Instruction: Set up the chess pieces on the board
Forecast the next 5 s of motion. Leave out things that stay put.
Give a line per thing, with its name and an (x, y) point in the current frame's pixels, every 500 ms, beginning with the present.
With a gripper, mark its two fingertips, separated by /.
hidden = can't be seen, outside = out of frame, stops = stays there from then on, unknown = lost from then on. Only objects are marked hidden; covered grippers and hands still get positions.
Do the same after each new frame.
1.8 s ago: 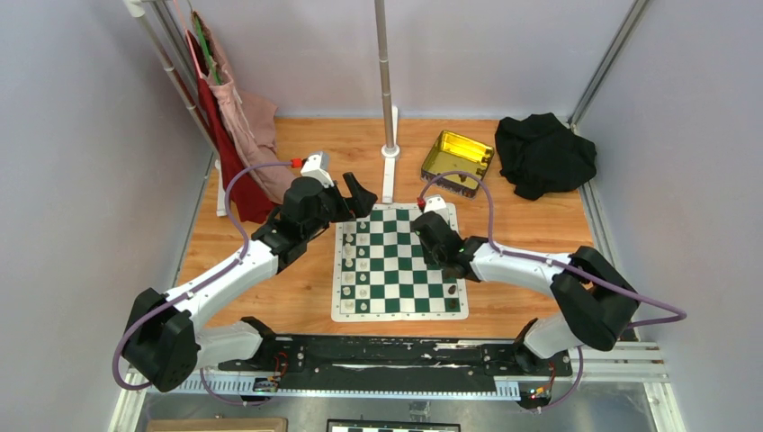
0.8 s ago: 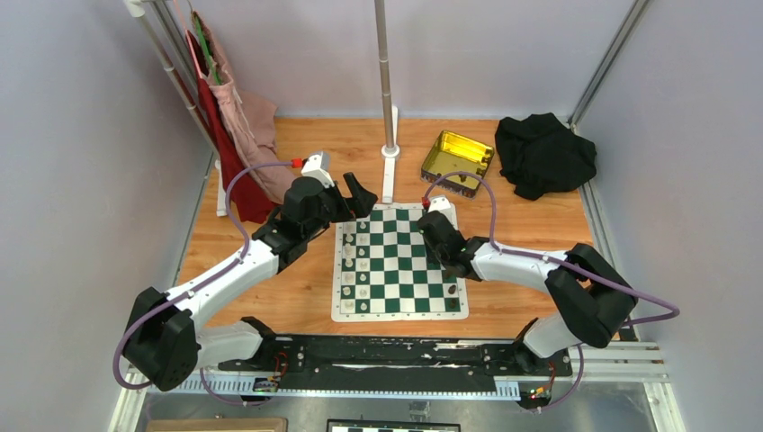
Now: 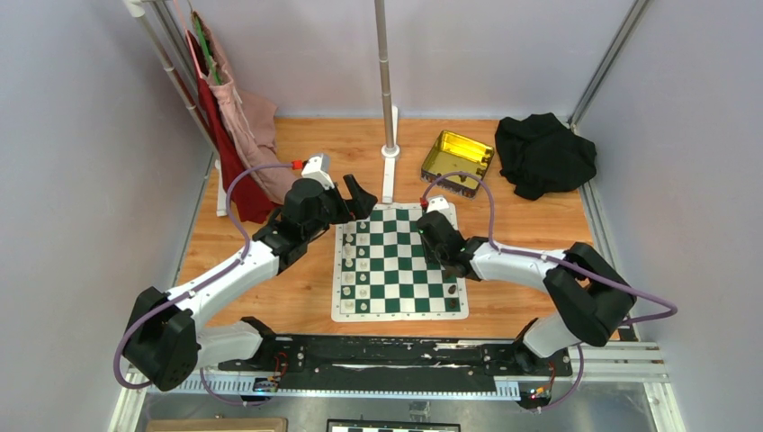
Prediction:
dark chess piece: (463, 178) hidden hidden (463, 178) (463, 178) (463, 178) (463, 178) hidden hidden (411, 200) (410, 200)
left gripper: (348, 175)/(377, 199) (358, 161)/(386, 185) (374, 150)/(396, 178) (386, 153)/(401, 185) (382, 160)/(397, 194) (381, 162)/(397, 196) (380, 163)/(396, 198) (377, 159)/(396, 193) (376, 143)/(402, 176) (372, 147)/(404, 177) (369, 160)/(405, 189)
right gripper: (427, 261)/(439, 265) (426, 223)/(438, 225) (433, 183)/(446, 184) (450, 160)/(464, 161) (457, 169)/(470, 170) (458, 177)/(468, 178) (460, 179)/(466, 179) (459, 170)/(464, 172) (440, 178)/(445, 183) (417, 197)/(422, 202) (408, 203)/(413, 208)

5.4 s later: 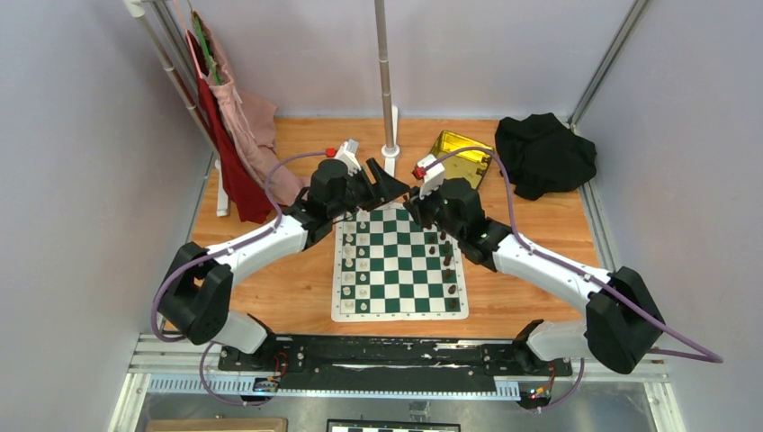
left gripper: (371, 160)/(409, 189) (379, 163)/(414, 192) (381, 166)/(414, 195) (393, 178)/(414, 197) (412, 195)/(415, 199) (414, 197)/(415, 202) (417, 203)/(416, 208) (422, 234)/(419, 243) (427, 260)/(422, 273) (430, 269)/(425, 283) (430, 272)/(426, 285)
right gripper: (405, 202)/(410, 206) (407, 202)/(411, 206) (409, 202)/(414, 206) (411, 203)/(416, 206) (412, 204)/(419, 206) (412, 207)/(422, 206) (423, 207)/(435, 216) (442, 207)/(453, 225) (453, 210)/(462, 227) stops

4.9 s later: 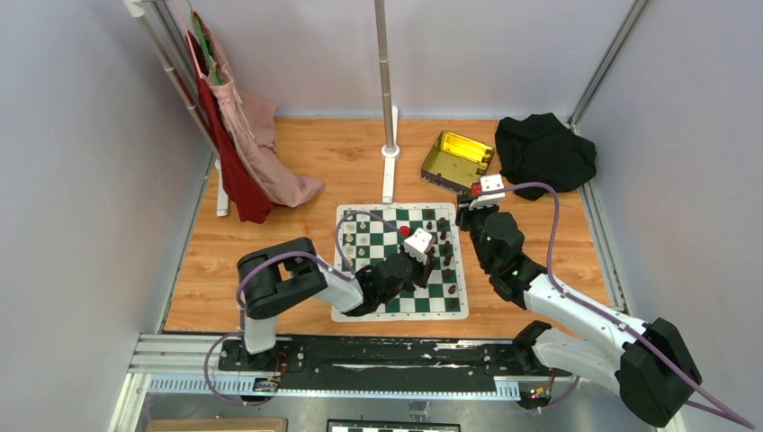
left gripper: (430, 272)/(426, 285) (430, 273)/(426, 286) (431, 273)/(426, 286) (432, 272)/(427, 285) (430, 271)/(425, 286) (427, 269)/(421, 284) (423, 259)/(419, 273) (419, 250)/(417, 263) (415, 240)/(416, 253) (411, 231)/(414, 243) (407, 222)/(412, 232)
right gripper: (458, 212)/(465, 227) (458, 213)/(465, 227) (458, 214)/(465, 228) (458, 214)/(465, 228) (458, 214)/(465, 228) (458, 211)/(466, 224) (459, 202)/(467, 214) (460, 194)/(469, 204) (461, 185)/(470, 193) (462, 177)/(472, 183) (462, 169)/(473, 173)

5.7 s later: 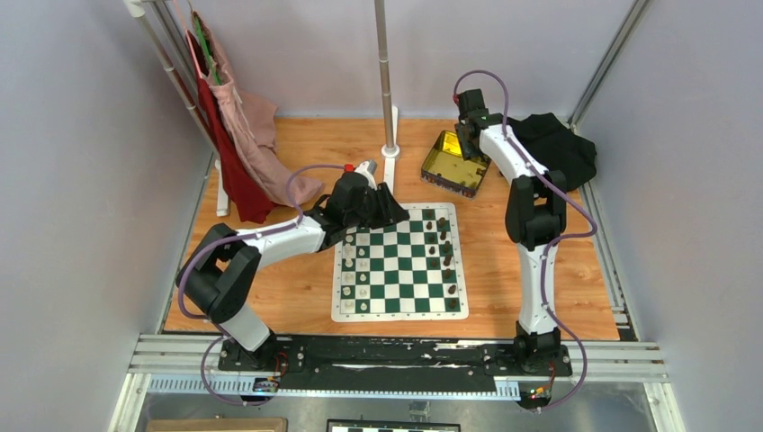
right gripper: (464, 156)/(476, 158) (465, 167)/(476, 165) (465, 172)/(477, 169) (466, 171)/(478, 167) (468, 171)/(480, 168) (470, 172)/(482, 168) (460, 172)/(474, 167) (449, 175)/(465, 169) (443, 174)/(458, 170) (435, 167)/(449, 167) (428, 156)/(442, 157)

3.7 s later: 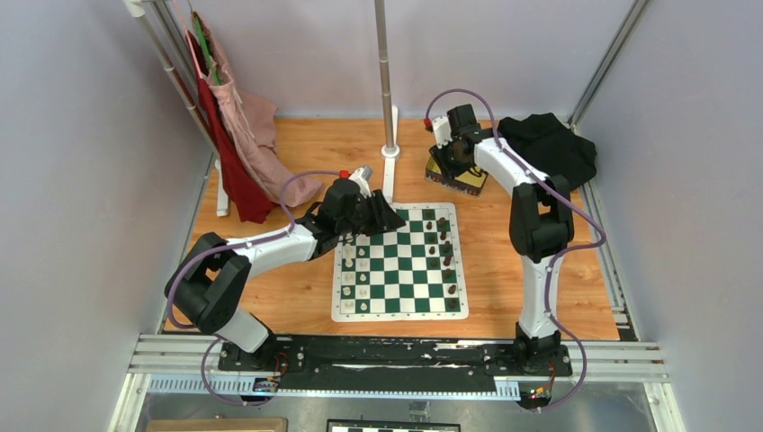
left gripper: (396, 211)/(405, 223) (395, 213)/(405, 225) (395, 214)/(405, 227) (395, 214)/(406, 229) (398, 216)/(409, 231) (400, 217)/(412, 233) (402, 219)/(414, 235) (404, 220)/(415, 236) stops
right gripper: (447, 178)/(463, 172) (439, 171)/(454, 169) (432, 162)/(446, 164) (427, 152)/(440, 154) (424, 150)/(437, 155) (427, 148)/(441, 151) (434, 146)/(447, 147) (435, 154)/(447, 155) (435, 161)/(447, 161) (434, 158)/(445, 158) (434, 158)/(442, 157)

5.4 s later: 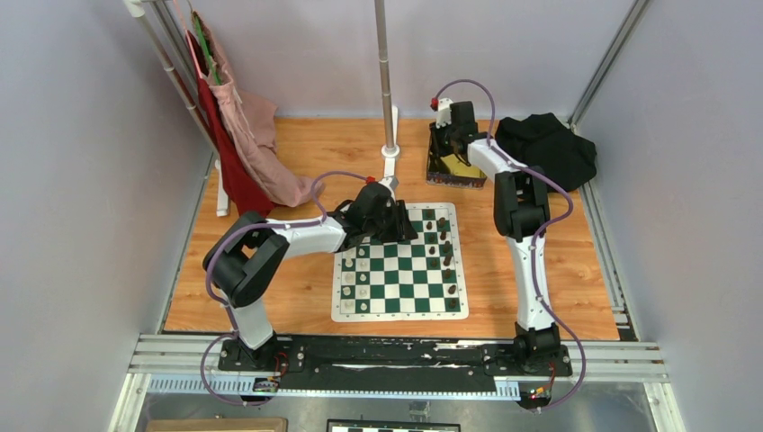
right gripper: (435, 158)/(441, 158) (440, 158)/(446, 158) (446, 154)/(452, 155) (449, 154)/(455, 156) (452, 164)/(458, 166) (444, 193)/(450, 195) (441, 209)/(447, 211) (440, 214)/(446, 215) stops

